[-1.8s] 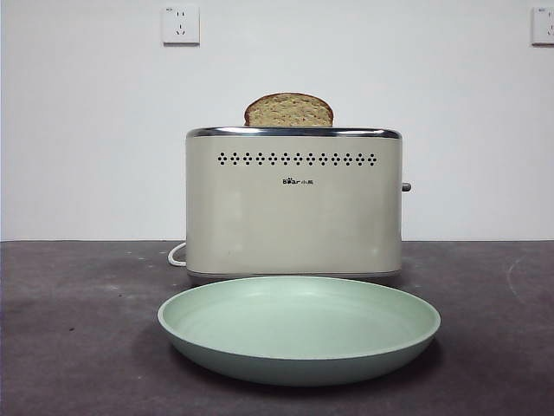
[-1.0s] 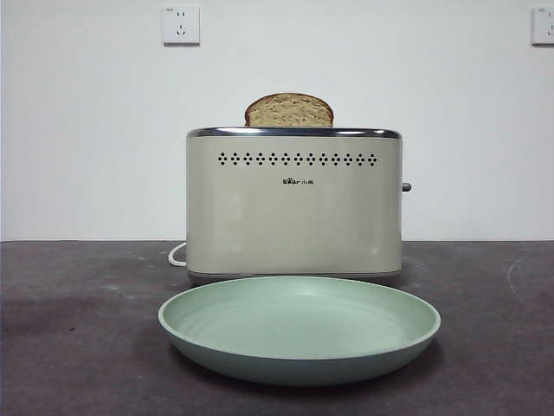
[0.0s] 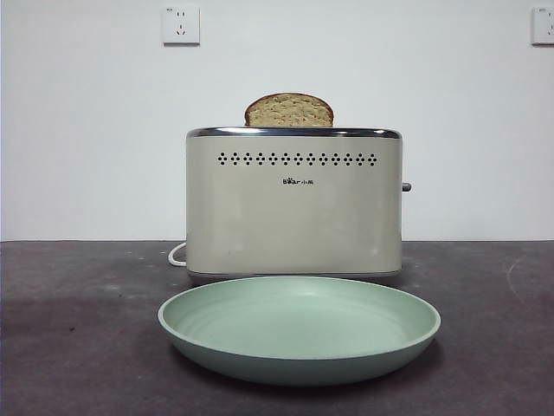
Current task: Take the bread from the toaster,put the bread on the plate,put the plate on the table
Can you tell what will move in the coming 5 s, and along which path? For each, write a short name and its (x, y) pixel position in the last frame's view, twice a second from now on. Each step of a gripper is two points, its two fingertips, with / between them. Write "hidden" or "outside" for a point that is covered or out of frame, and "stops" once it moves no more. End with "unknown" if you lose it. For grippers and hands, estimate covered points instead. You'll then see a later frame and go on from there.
slice of bread: (289, 140) (289, 140) (289, 140) (289, 140) (289, 140) (289, 140) (290, 133) (283, 71) (273, 3) hidden hidden
left gripper: outside outside outside (196, 35)/(231, 12) (254, 86)/(290, 69) (272, 113)/(293, 108) (274, 110)/(283, 109) outside outside outside outside

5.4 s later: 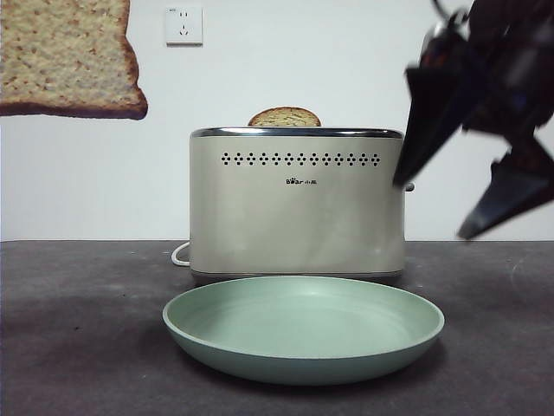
slice of bread: (62, 47) (66, 46) (68, 44) hidden hidden (130, 51) (95, 21) (177, 30) (316, 118) (385, 236) (388, 286)
light green plate: (299, 328) (300, 329) (302, 322) (224, 95) (182, 36) (172, 78) (184, 45) (209, 54) (348, 135) (407, 238) (406, 288)
right gripper: (397, 185)/(461, 236) (373, 287)/(437, 317) (397, 300)/(404, 304) (351, 117)/(359, 122) (318, 31)/(327, 38) (315, 43)/(324, 49) (330, 42)/(341, 48) (364, 48)/(375, 54) (462, 114)/(470, 119) (495, 206)/(502, 212) (491, 258)/(498, 263)

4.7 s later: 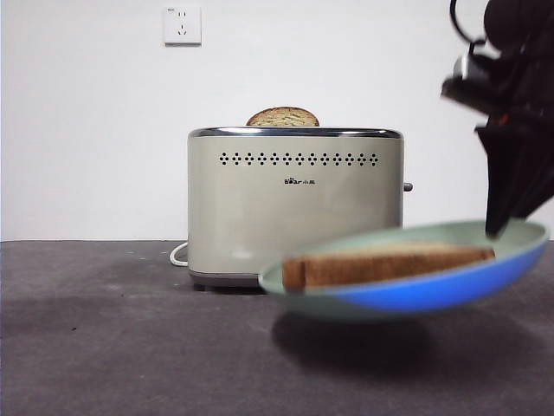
slice of bread: (385, 270) (389, 293) (397, 309) (402, 314) stops
light green plate: (405, 270) (407, 297) (414, 316) (420, 322) stops
right gripper: (492, 235)/(499, 240) (491, 268)/(498, 273) (500, 297)/(507, 302) (494, 296)/(524, 313) (482, 186)/(538, 223) (480, 70)/(545, 120) outside outside outside outside outside

